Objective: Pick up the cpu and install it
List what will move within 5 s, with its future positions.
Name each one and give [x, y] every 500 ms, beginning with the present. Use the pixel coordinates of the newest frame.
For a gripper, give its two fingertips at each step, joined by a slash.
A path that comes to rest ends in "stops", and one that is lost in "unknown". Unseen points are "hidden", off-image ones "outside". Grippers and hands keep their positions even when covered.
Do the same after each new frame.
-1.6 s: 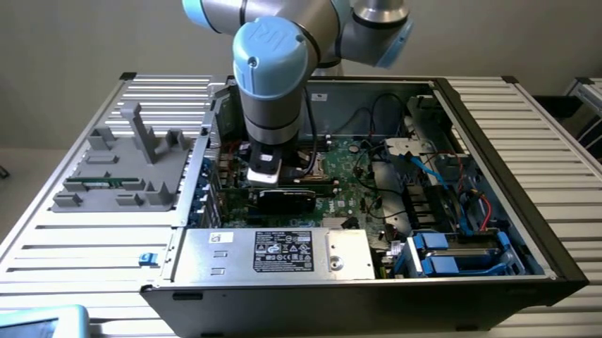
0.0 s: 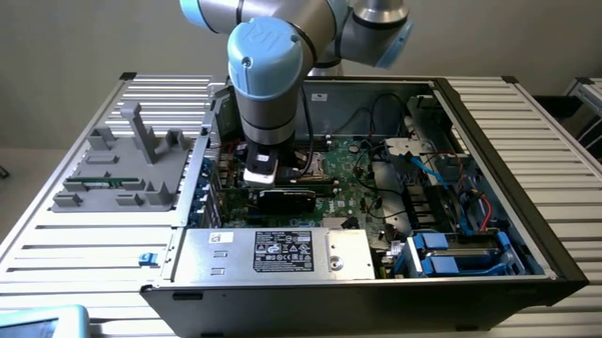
gripper: [273, 176]/[274, 176] [272, 176]/[273, 176] [272, 173]/[273, 173] [272, 164]/[272, 165] [271, 156]/[272, 156] [272, 147]/[272, 147] [273, 143]/[274, 143] [273, 143]/[274, 143] [273, 143]/[274, 143] [274, 143]/[275, 143] [279, 144]/[280, 144]

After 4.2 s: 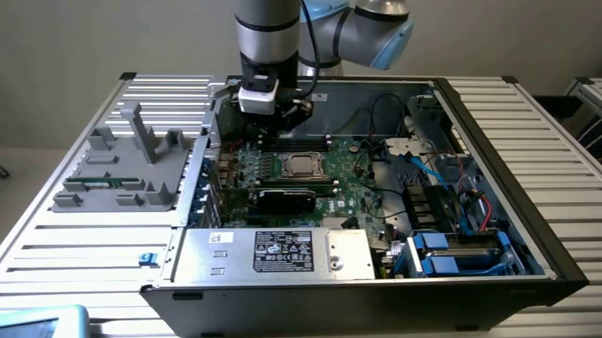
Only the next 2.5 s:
gripper: [274, 142]/[274, 142] [276, 143]/[276, 143] [282, 144]/[283, 144] [291, 141]/[292, 141] [298, 138]/[299, 138] [303, 135]/[304, 135]

